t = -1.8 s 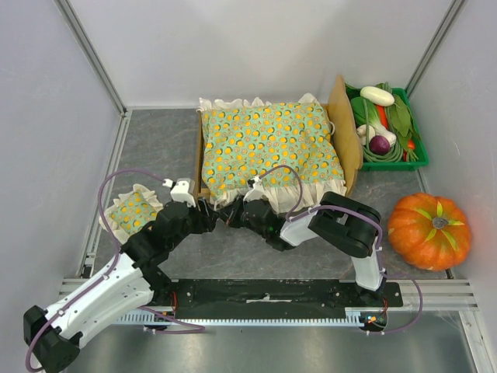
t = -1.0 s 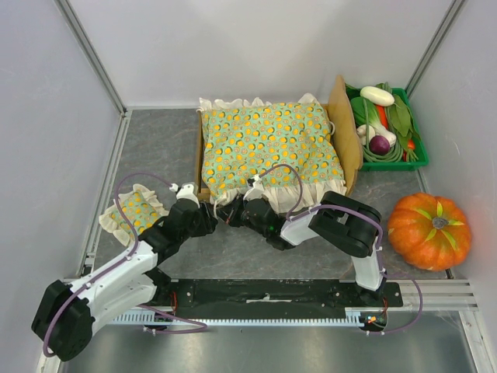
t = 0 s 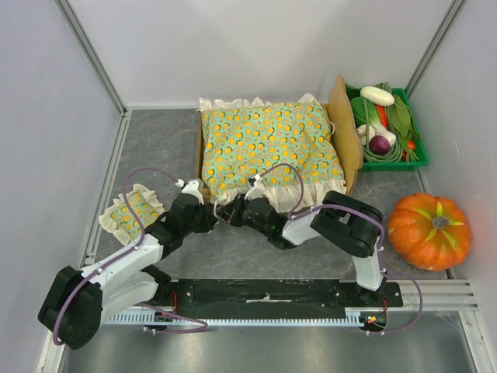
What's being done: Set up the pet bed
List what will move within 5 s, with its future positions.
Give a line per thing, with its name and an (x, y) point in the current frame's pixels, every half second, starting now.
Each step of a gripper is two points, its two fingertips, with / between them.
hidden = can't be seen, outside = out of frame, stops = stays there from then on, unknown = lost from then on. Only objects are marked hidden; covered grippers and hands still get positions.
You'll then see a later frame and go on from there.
robot's left gripper: (216, 218)/(216, 218) (212, 216)/(212, 216) (211, 212)/(211, 212) (206, 210)/(206, 210) (203, 207)/(203, 207) (207, 207)/(207, 207) (203, 210)/(203, 210) (188, 196)/(188, 196) (178, 189)/(178, 189) (193, 201)/(193, 201) (194, 200)/(194, 200)
robot's right gripper: (216, 211)/(216, 211) (222, 211)/(231, 211) (215, 237)/(226, 234) (203, 229)/(217, 228) (203, 226)/(209, 226) (210, 225)/(210, 225) (233, 226)/(233, 226) (245, 218)/(245, 218) (256, 217)/(256, 217) (242, 233)/(251, 228) (249, 220)/(260, 211)

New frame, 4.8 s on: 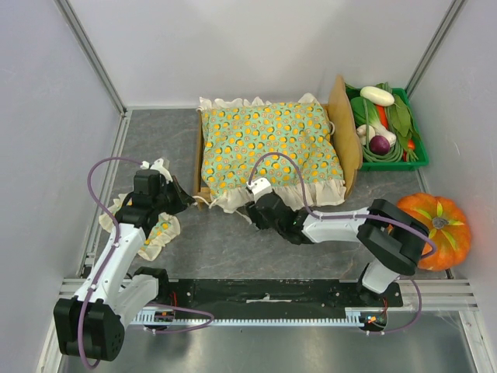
robot's left gripper: (194, 200)/(194, 200) (194, 200)/(194, 200) (194, 200)/(194, 200) (193, 200)/(193, 200) (192, 198)/(192, 198) (180, 189)/(180, 189) (177, 185)/(177, 185) (188, 211)/(199, 206) (197, 219)/(213, 214) (195, 210)/(209, 206) (201, 212)/(201, 212)
robot's right gripper: (252, 217)/(264, 209) (241, 220)/(252, 211) (234, 216)/(247, 209) (237, 223)/(244, 219) (238, 224)/(238, 224) (254, 218)/(254, 218) (263, 217)/(263, 217) (258, 224)/(258, 224) (252, 230)/(252, 230) stops

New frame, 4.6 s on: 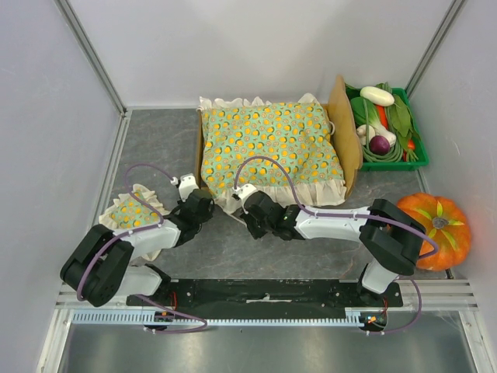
robot's left gripper: (200, 208)/(205, 207) (200, 216)/(200, 216) (206, 215)/(207, 215) (202, 203)/(202, 203) (192, 191)/(192, 191) (195, 194)/(195, 194) (195, 195)/(195, 195) (195, 198)/(195, 198) (196, 199)/(196, 199) (199, 202)/(199, 202) (199, 204)/(199, 204)
robot's right gripper: (249, 228)/(249, 228) (249, 227)/(249, 227) (248, 225)/(248, 225) (248, 224)/(248, 224) (246, 222)/(246, 222) (219, 224)/(226, 217) (218, 232)/(228, 222) (212, 222)/(224, 209) (212, 220)/(225, 205) (203, 213)/(217, 200) (211, 201)/(211, 201)

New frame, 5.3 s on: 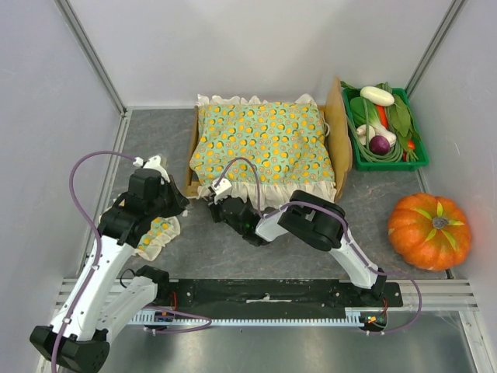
large lemon-print ruffled cushion: (262, 152) (262, 153) (262, 154) (262, 154) (262, 154) (262, 154) (254, 156) (250, 160) (248, 164) (241, 172) (233, 177)
wooden pet bed frame: (268, 149) (267, 150) (267, 151) (267, 151) (267, 151) (267, 151) (264, 155) (262, 159) (261, 162) (255, 169) (251, 174)
robot's left gripper: (188, 201)/(188, 201) (174, 203)/(174, 203) (163, 197)/(163, 197) (153, 199)/(174, 191) (193, 144)/(217, 140) (260, 150)/(280, 157) (257, 170)/(275, 176) (251, 166)/(269, 173) (292, 173)/(311, 186) (290, 187)/(302, 193) (288, 192)/(288, 192)
robot's right gripper: (209, 201)/(209, 201) (220, 202)/(220, 202) (223, 205)/(223, 205) (204, 227)/(217, 214) (284, 126)/(312, 122) (333, 131)/(356, 130) (339, 142)/(339, 142) (335, 146)/(335, 146) (334, 148)/(335, 148) (330, 154)/(330, 154) (325, 156)/(328, 156)

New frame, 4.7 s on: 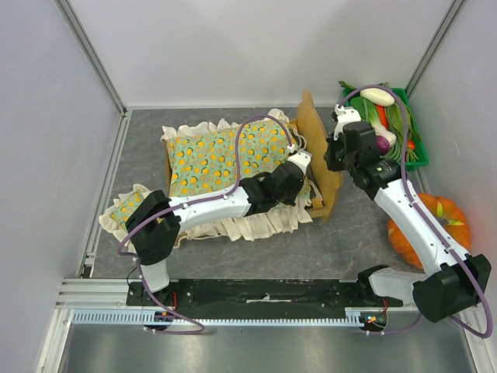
robot's left gripper: (294, 191)/(294, 191) (275, 180)/(275, 180) (256, 171)/(256, 171) (254, 174)/(254, 174) (254, 174)/(254, 174) (251, 173)/(260, 174) (251, 172)/(268, 178) (257, 193)/(269, 196) (259, 190)/(259, 190) (257, 182)/(257, 182) (256, 181)/(256, 181)
robot's right gripper: (326, 156)/(326, 156) (320, 155)/(336, 153) (302, 152)/(311, 147) (286, 183)/(292, 178) (276, 183)/(283, 178) (280, 179)/(280, 179) (279, 180)/(279, 180) (279, 180)/(279, 180) (286, 184)/(286, 184) (282, 224)/(285, 217) (282, 192)/(289, 188)

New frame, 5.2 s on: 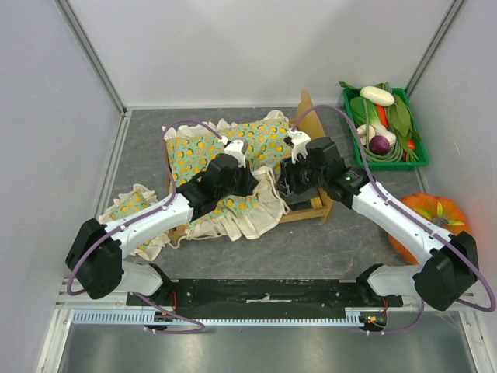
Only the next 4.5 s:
robot's right gripper: (276, 187)/(283, 183) (276, 195)/(279, 194) (296, 165)/(296, 165) (303, 166)/(303, 166) (303, 175)/(303, 175) (301, 190)/(310, 186) (285, 194)/(286, 193) (273, 195)/(277, 192) (267, 193)/(275, 189) (275, 191)/(275, 191)

